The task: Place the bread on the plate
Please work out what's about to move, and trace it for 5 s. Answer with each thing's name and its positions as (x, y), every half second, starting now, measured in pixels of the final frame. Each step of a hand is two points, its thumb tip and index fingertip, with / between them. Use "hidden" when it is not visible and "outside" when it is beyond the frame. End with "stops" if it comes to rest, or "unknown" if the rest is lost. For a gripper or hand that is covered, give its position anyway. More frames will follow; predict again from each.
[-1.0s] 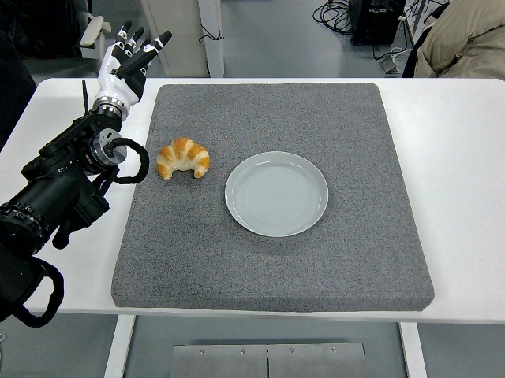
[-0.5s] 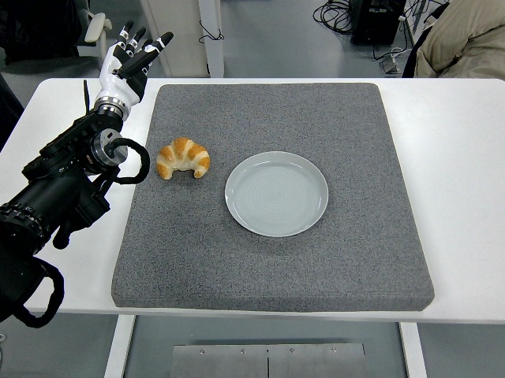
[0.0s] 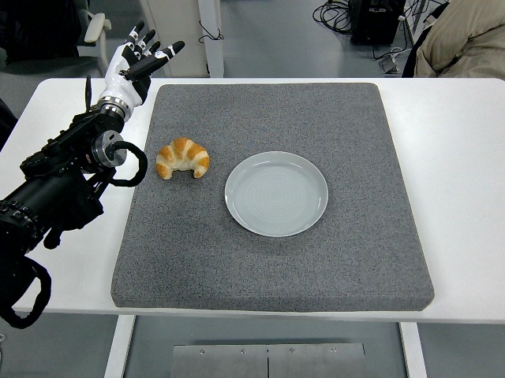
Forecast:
golden croissant: (183, 158) (183, 158) (183, 158) (183, 158) (183, 158) (183, 158) (183, 158) (183, 158) (184, 159) (185, 128) (218, 108)
white and black robot hand: (182, 43)/(142, 23) (177, 46)/(138, 7) (193, 95)/(176, 31) (194, 147)/(201, 80) (184, 165)/(200, 97) (176, 177)/(195, 112) (182, 172)/(197, 107) (190, 172)/(211, 133) (192, 169)/(207, 145) (194, 136)/(208, 116) (227, 119)/(245, 97)

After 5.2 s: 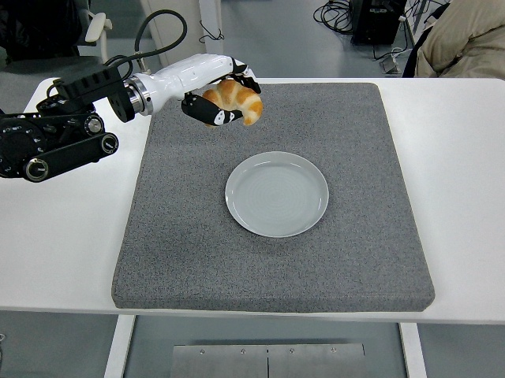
golden croissant: (232, 102) (264, 142) (270, 166) (272, 179) (273, 185) (271, 187) stops
white and black robot hand: (241, 114)/(260, 91) (271, 152)/(291, 133) (277, 177)/(298, 159) (279, 189)/(300, 172) (281, 195)/(300, 179) (279, 200)/(304, 174) (277, 202)/(311, 151) (274, 179)/(296, 108) (265, 126)/(258, 52) (243, 86)/(214, 26) (215, 66)/(172, 30)

